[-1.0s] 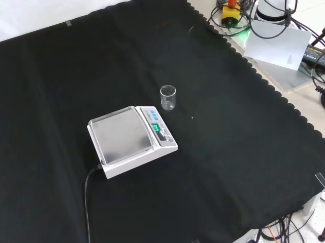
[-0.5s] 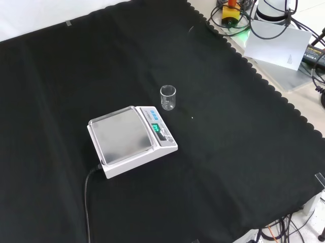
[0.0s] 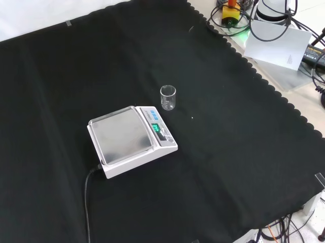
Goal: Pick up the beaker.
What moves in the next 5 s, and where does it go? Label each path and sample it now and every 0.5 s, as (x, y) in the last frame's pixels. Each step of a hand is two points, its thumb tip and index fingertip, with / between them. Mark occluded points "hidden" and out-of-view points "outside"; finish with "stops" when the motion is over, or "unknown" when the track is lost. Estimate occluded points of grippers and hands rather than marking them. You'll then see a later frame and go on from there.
white and black robot hand: outside (178, 21)/(140, 12) (180, 44)/(144, 38) (181, 66)/(147, 64) (186, 76)/(153, 76) (189, 86)/(157, 86) (188, 86)/(156, 86) (189, 89)/(154, 90) (191, 95)/(151, 97) (189, 99)/(151, 101) (186, 102)/(153, 105)

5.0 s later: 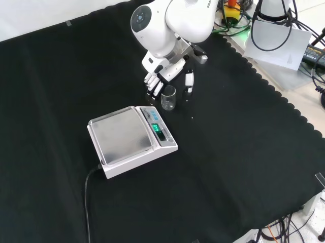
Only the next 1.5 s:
small clear glass beaker: (168, 98) (171, 96) (170, 94) (171, 86)
white and black robot hand: (186, 102)/(153, 105) (180, 99)/(163, 101) (179, 96)/(162, 99) (179, 88)/(162, 92)

